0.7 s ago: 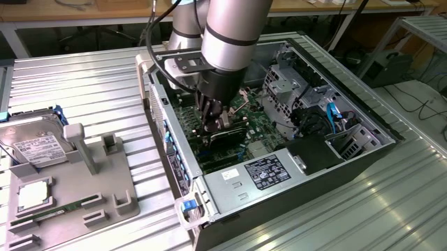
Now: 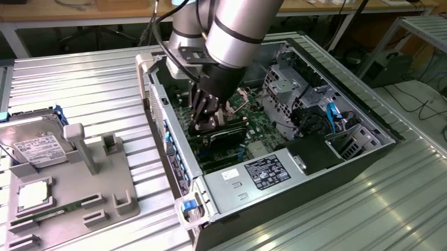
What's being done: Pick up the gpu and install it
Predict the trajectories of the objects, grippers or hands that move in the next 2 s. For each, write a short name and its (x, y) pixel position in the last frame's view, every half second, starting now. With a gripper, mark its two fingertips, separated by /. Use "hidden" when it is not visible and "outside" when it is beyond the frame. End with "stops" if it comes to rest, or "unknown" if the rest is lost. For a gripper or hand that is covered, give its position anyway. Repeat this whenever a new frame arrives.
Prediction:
gripper: (194, 132)/(194, 133) (188, 132)/(188, 132) (184, 132)/(184, 132) (184, 134)/(184, 134) (188, 135)/(188, 135)

